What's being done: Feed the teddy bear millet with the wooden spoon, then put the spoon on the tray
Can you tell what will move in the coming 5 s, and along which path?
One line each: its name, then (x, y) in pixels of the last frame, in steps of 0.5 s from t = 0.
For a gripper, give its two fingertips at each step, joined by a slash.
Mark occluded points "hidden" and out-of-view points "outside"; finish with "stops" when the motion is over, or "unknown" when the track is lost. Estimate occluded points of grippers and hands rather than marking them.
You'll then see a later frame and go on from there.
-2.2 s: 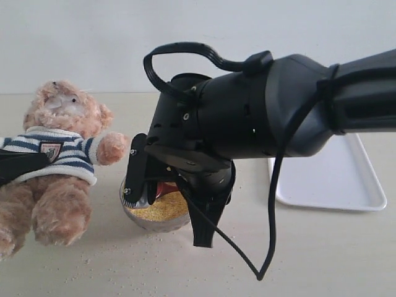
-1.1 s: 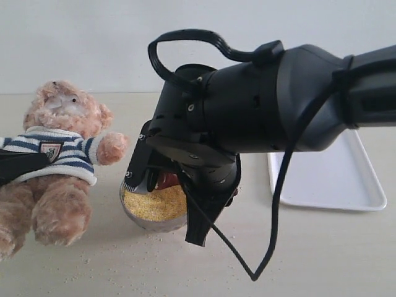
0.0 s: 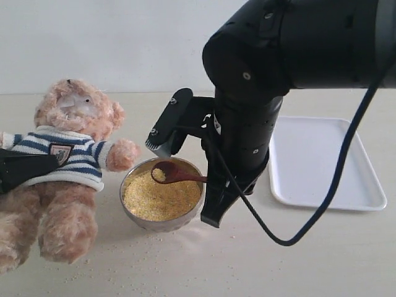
dark wooden spoon: (199, 178) (198, 136) (144, 59) (98, 61) (91, 90) (111, 94) (114, 94) hidden hidden (147, 97) (191, 125)
robot's right gripper: (229, 196)/(234, 184) (236, 159)/(242, 148) (170, 76)/(180, 67) (140, 98)/(149, 90) (140, 113)/(146, 101) (146, 97)/(146, 82) (156, 91)/(156, 76) (149, 91)/(148, 76) (139, 112)/(140, 97) (180, 114)/(186, 101) (222, 145)/(228, 133)

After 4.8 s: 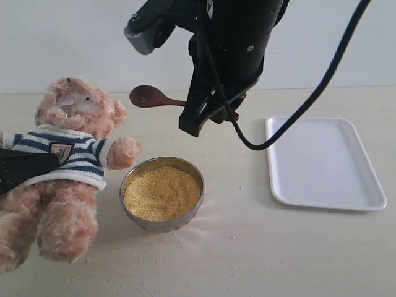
dark wooden spoon: (181, 104) (205, 156) (203, 164) (192, 166) (191, 180) (189, 187) (187, 189) (181, 191) (179, 200) (190, 181) (201, 155)
robot's right gripper: (210, 120)/(217, 109) (240, 179)/(245, 168) (240, 170)/(243, 158) (219, 172)/(220, 158) (221, 184)/(221, 171) (219, 198)/(219, 185) (217, 201)/(219, 188) (211, 205)/(214, 191) (207, 217)/(209, 203) (222, 192)/(226, 180) (233, 169)/(237, 157)

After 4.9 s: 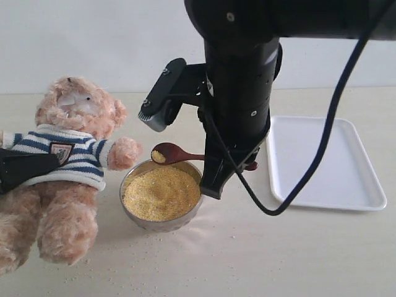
dark wooden spoon: (200, 158) (201, 147) (201, 146) (164, 90) (120, 65) (110, 75) (107, 83) (104, 91) (111, 88) (113, 90) hidden
robot's right gripper: (232, 172)/(237, 160) (233, 162)/(238, 150) (234, 161)/(239, 149) (203, 116)/(209, 104) (149, 82)/(158, 71) (148, 107)/(155, 96) (151, 106)/(157, 93) (141, 109)/(146, 96) (146, 103)/(150, 89) (153, 100)/(153, 86) (145, 89)/(145, 74)

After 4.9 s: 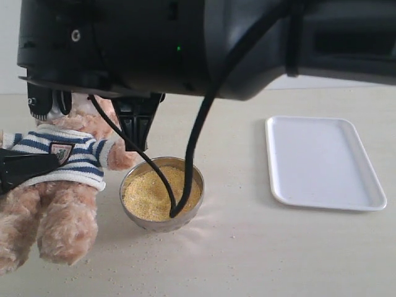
dark wooden spoon: hidden hidden hidden hidden (190, 34) (251, 64) (249, 88) (248, 100) (247, 101) (247, 103) (246, 106)
teddy bear in striped sweater: (61, 172) (61, 172) (61, 172) (61, 172) (61, 173) (59, 175) (66, 178) (70, 181) (72, 182) (81, 180) (83, 182)
robot's left gripper: (56, 170)/(61, 160) (56, 170)/(61, 160) (56, 169)/(61, 160) (56, 169)/(61, 161) (56, 170)/(61, 161) (50, 169)/(57, 161) (54, 174)/(61, 167) (70, 179)/(78, 173) (64, 184)/(81, 171) (50, 166)/(71, 149) (19, 157)/(38, 148)
robot's right gripper: (149, 89)/(148, 75) (157, 95)/(156, 80) (139, 103)/(142, 88) (140, 98)/(140, 83) (224, 56)/(233, 46) (272, 96)/(281, 90) (265, 127)/(274, 122) (266, 128)/(275, 122) (264, 127)/(274, 122) (266, 131)/(275, 125) (263, 134)/(273, 128)

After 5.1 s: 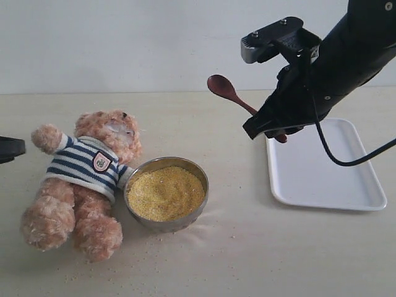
dark wooden spoon: (246, 107) (246, 108) (246, 110) (245, 111) (245, 115) (245, 120) (243, 120) stops
robot's left gripper: (14, 152)/(27, 146) outside outside outside outside outside outside outside outside outside outside
robot's right gripper: (264, 134)/(273, 129) (264, 135)/(273, 130) (263, 137)/(273, 132) (263, 137)/(272, 132) (265, 149)/(274, 144) (262, 146)/(271, 142) (260, 147)/(269, 142) stops

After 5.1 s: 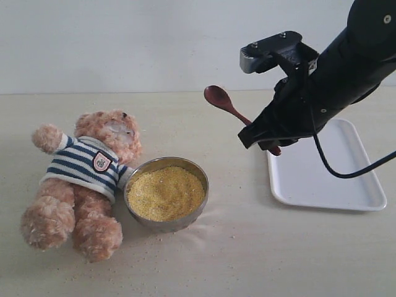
dark wooden spoon: (241, 118) (321, 117) (312, 157) stops
robot's right gripper: (258, 146)/(267, 142) (328, 137)/(339, 135) (321, 180)/(331, 178) (322, 180)/(331, 178) (322, 180)/(332, 178) (322, 180)/(332, 178) (318, 184)/(339, 180) (342, 153)/(343, 153) outside outside outside

